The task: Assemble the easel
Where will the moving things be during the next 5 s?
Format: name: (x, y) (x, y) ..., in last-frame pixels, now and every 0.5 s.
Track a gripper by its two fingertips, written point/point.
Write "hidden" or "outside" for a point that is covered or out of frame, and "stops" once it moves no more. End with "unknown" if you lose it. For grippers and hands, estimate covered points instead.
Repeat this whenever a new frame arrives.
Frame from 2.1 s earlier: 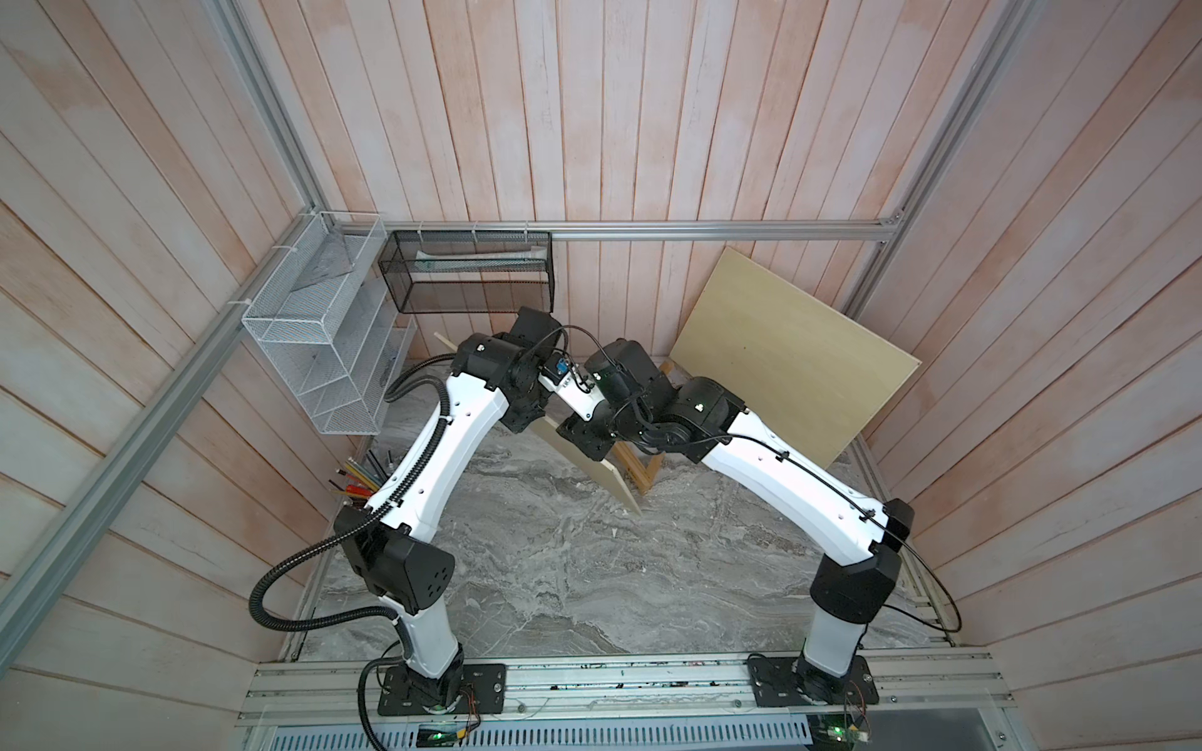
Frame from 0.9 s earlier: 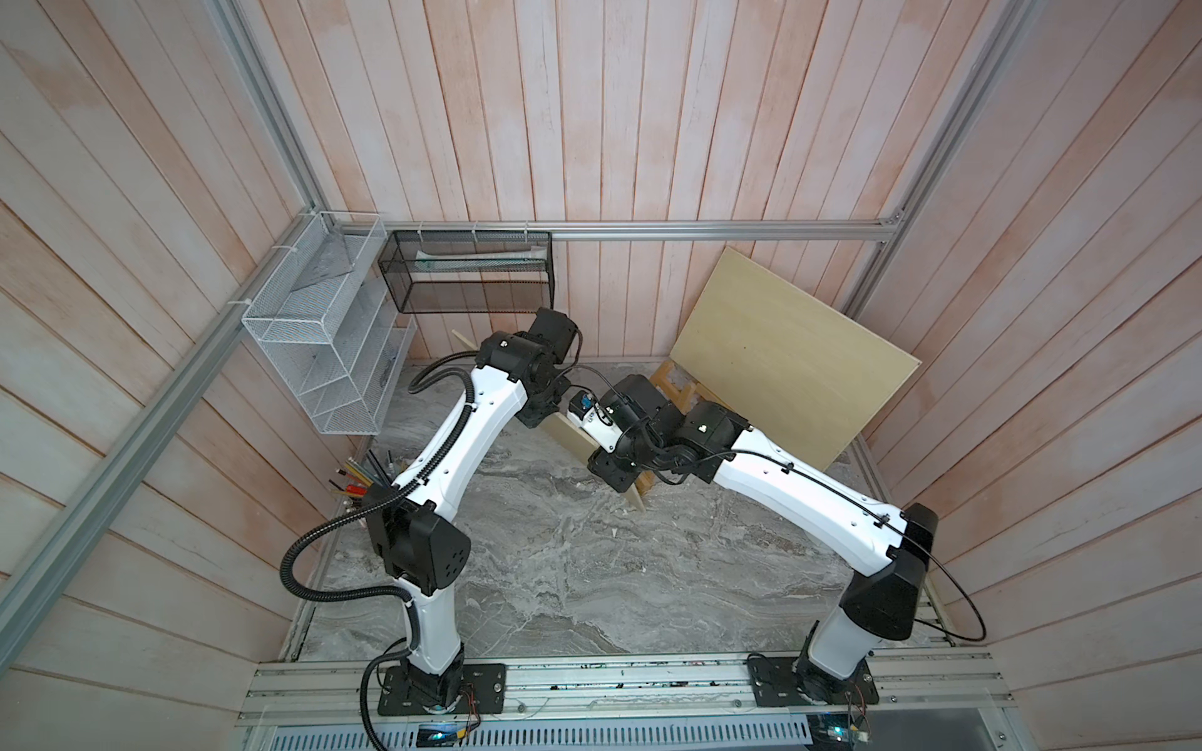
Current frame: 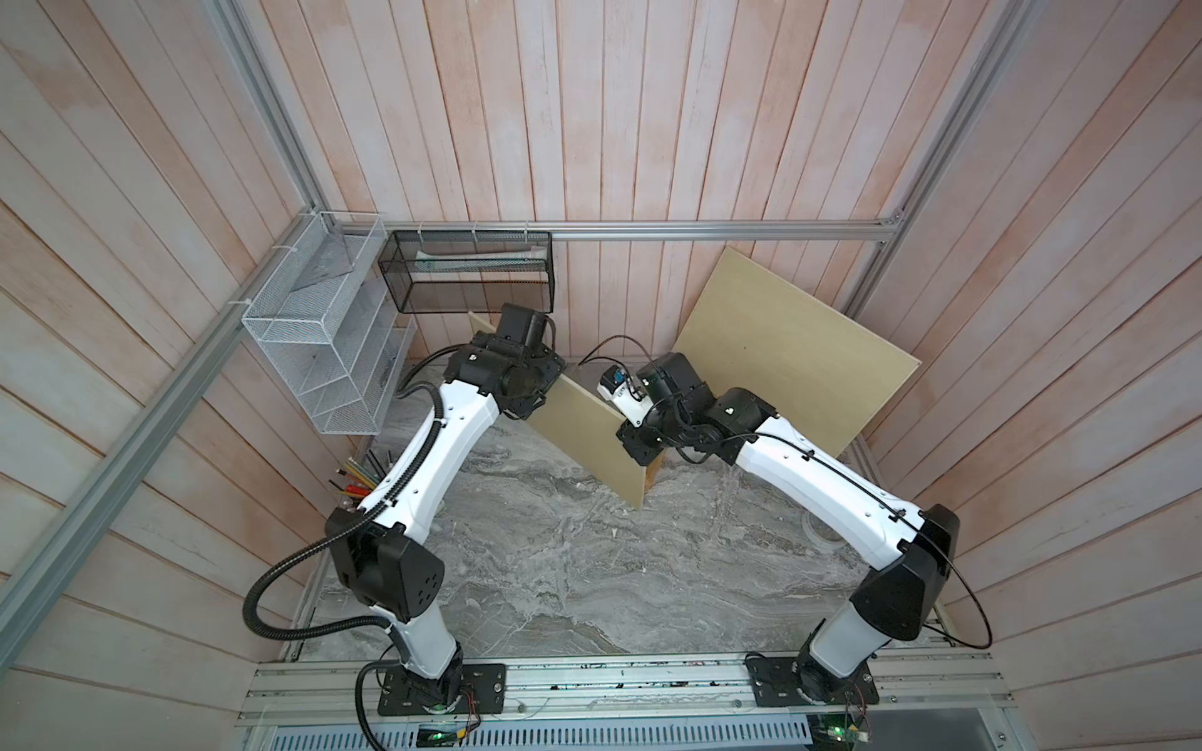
light plywood board: (563, 409) (568, 409) (589, 401) (593, 397) (595, 406) (595, 413) (597, 415) (596, 415) (588, 410) (585, 412) (587, 421)
robot's left gripper: (529, 398)/(553, 365) (460, 398)/(479, 356) (477, 419)/(495, 380) (480, 428)/(493, 390) (466, 331)/(483, 297) (485, 309)/(509, 286) (501, 319)/(517, 306) (530, 310)/(548, 297) (536, 309)/(555, 294) (508, 341)/(528, 317) (545, 390)/(562, 358)
robot's right gripper: (618, 436)/(621, 433) (628, 423)/(631, 421) (634, 372)/(638, 370) (630, 355)/(633, 353) (647, 399)/(650, 396) (648, 401)/(651, 398) (651, 405)/(654, 402) (650, 400)/(653, 398) (641, 402)/(644, 399) (642, 421)/(645, 418) (634, 439)/(637, 435)

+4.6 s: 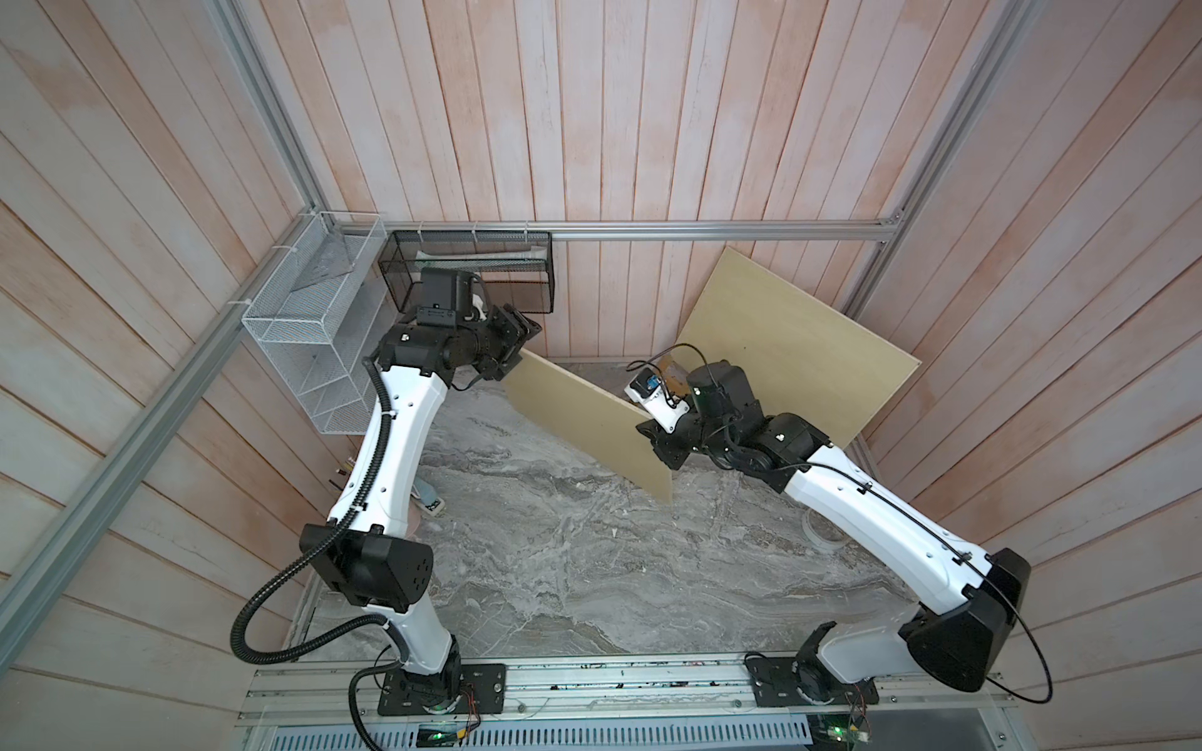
light plywood board: (584, 413) (588, 424) (592, 426) (594, 426) (596, 427) (599, 436) (602, 447) (617, 431) stops
robot's left gripper: (521, 355)/(540, 328) (548, 395)/(564, 363) (555, 407)/(569, 382) (560, 405)/(571, 388) (563, 397)/(567, 391) (559, 407)/(561, 404) (553, 412)/(555, 409) (565, 398)/(567, 394) (580, 397)/(582, 394) stops
robot's right gripper: (639, 427)/(642, 423) (633, 441)/(636, 437) (631, 443)/(634, 439) (631, 442)/(634, 438) (629, 443)/(631, 439) (612, 442)/(629, 419) (691, 359)/(718, 348) (696, 359)/(723, 350) (715, 337)/(739, 333) (683, 352)/(700, 351) (676, 370)/(687, 370)

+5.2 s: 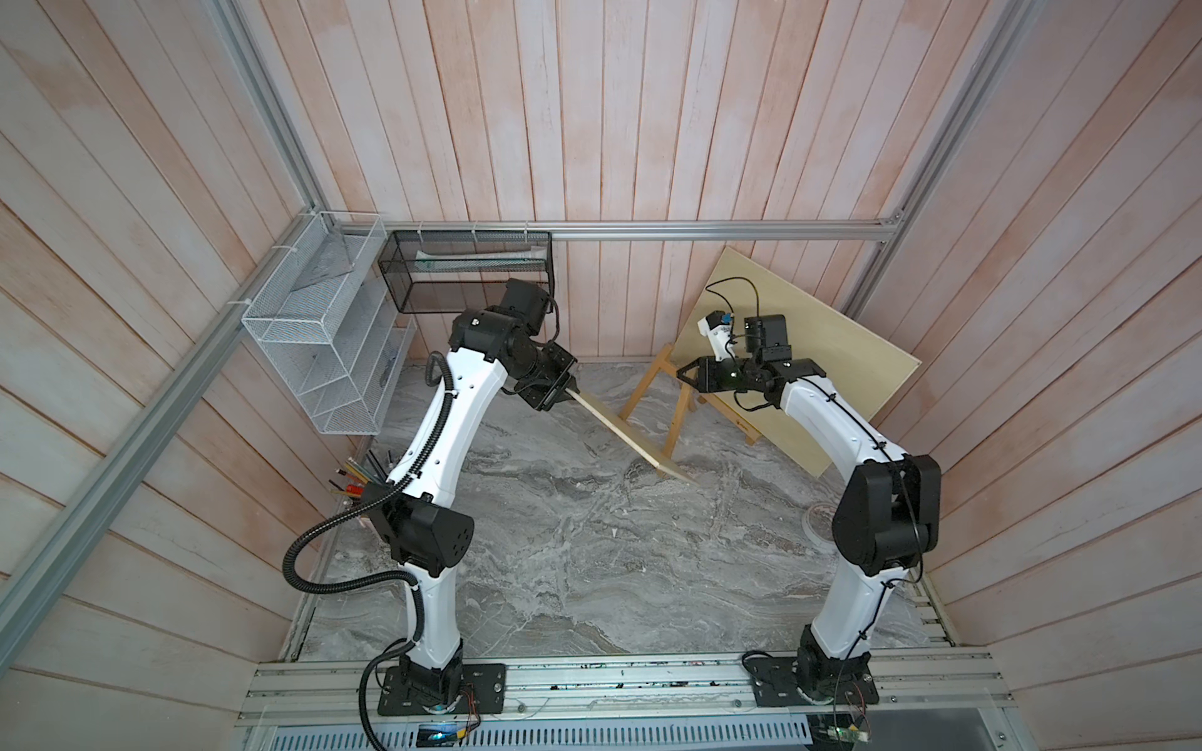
robot's right gripper: (677, 374)/(682, 373) (669, 379)/(674, 379) (659, 394)/(665, 393) (649, 425)/(666, 426) (672, 405)/(692, 406) (696, 428)/(718, 431) (667, 444)/(686, 446) (665, 427)/(684, 431) (680, 406)/(700, 412) (687, 417)/(708, 425) (704, 437)/(727, 445)

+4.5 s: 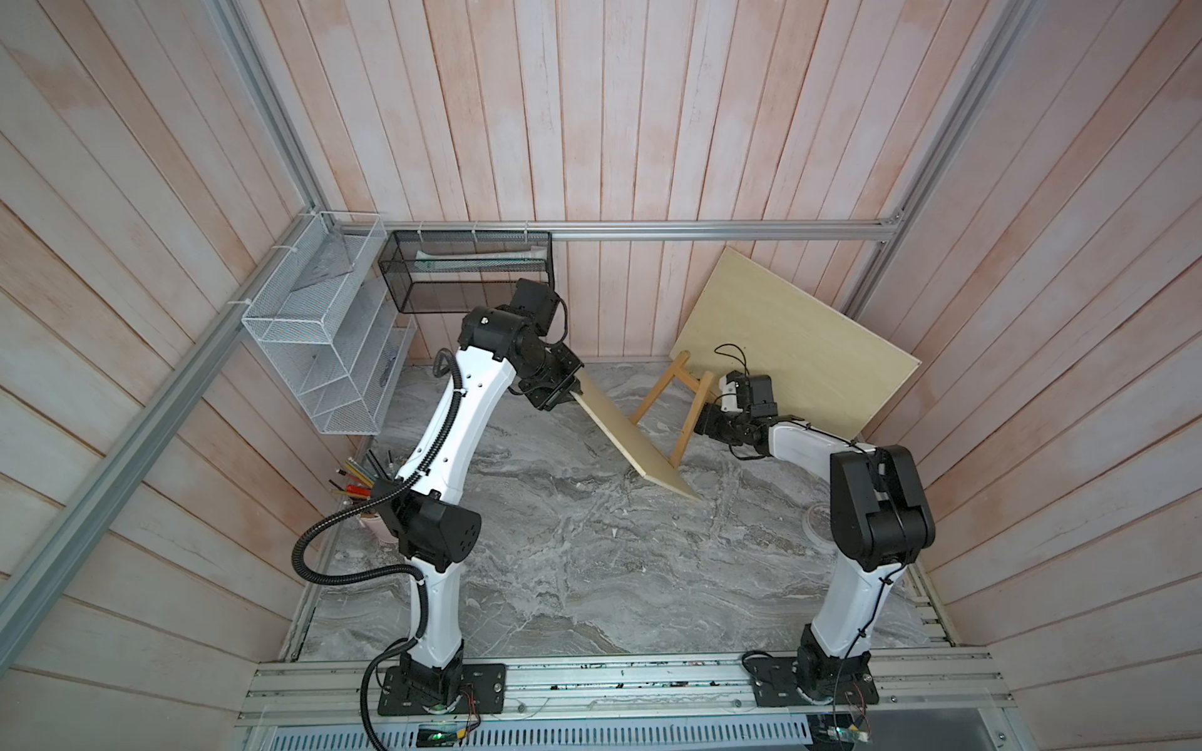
light plywood board: (629, 436) (628, 435) (628, 434) (626, 433) (622, 428) (620, 421) (623, 409) (642, 390) (668, 384) (680, 388) (692, 392)
robot's left gripper: (577, 396)/(580, 394) (576, 396)/(579, 393) (577, 396)/(579, 393) (576, 396)/(579, 393) (577, 395)/(580, 393) (569, 404)/(591, 381) (555, 394)/(581, 365) (543, 386)/(569, 356) stops
robot's right gripper: (688, 418)/(708, 426) (705, 437)/(729, 444) (650, 474)/(668, 449) (625, 479)/(644, 451) (626, 465)/(636, 452) (635, 453)/(642, 445) (656, 437)/(663, 431) (703, 413)/(709, 409) (742, 413)/(746, 410) (749, 414)/(753, 412) (750, 419)/(766, 413)

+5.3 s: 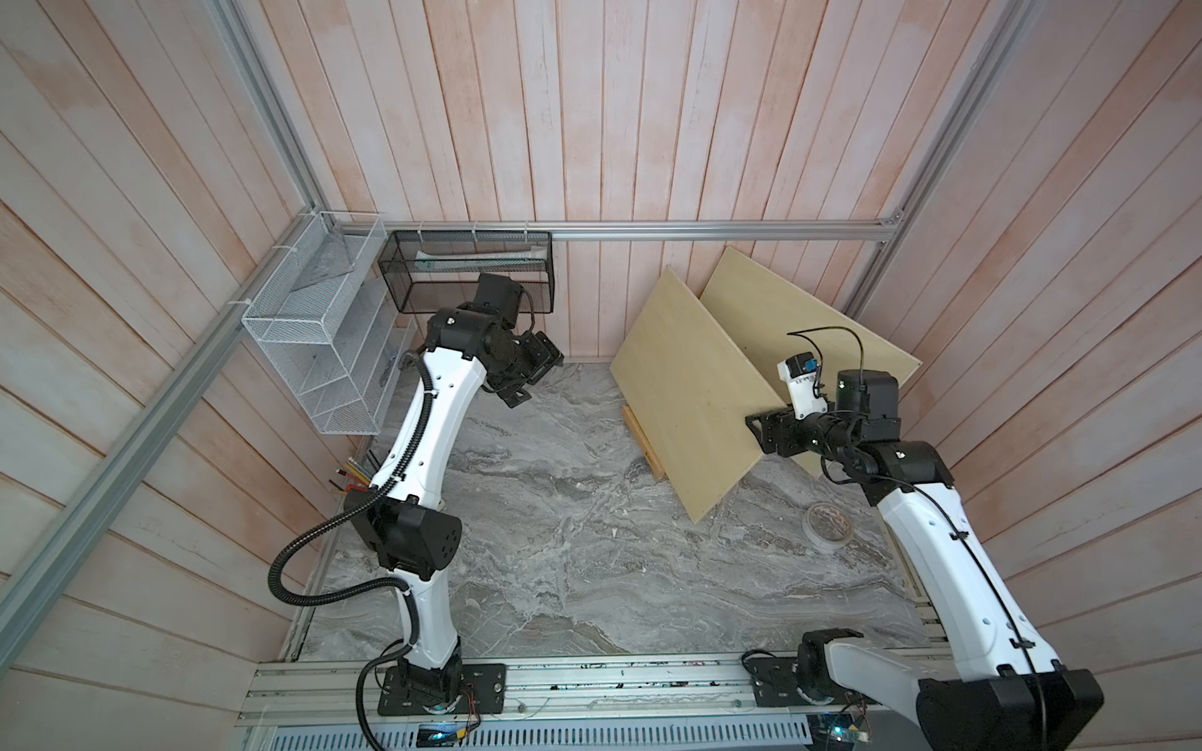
robot's left gripper: (530, 394)/(560, 364) (491, 391)/(531, 361) (422, 431)/(469, 410) (409, 457)/(452, 436) (425, 462)/(469, 449) (429, 467)/(474, 458) (434, 457)/(480, 450) stops
robot's right gripper: (748, 420)/(784, 410) (802, 351)/(859, 350) (810, 417)/(853, 442) (781, 452)/(824, 468) (765, 468)/(811, 474) (774, 454)/(820, 461) stops

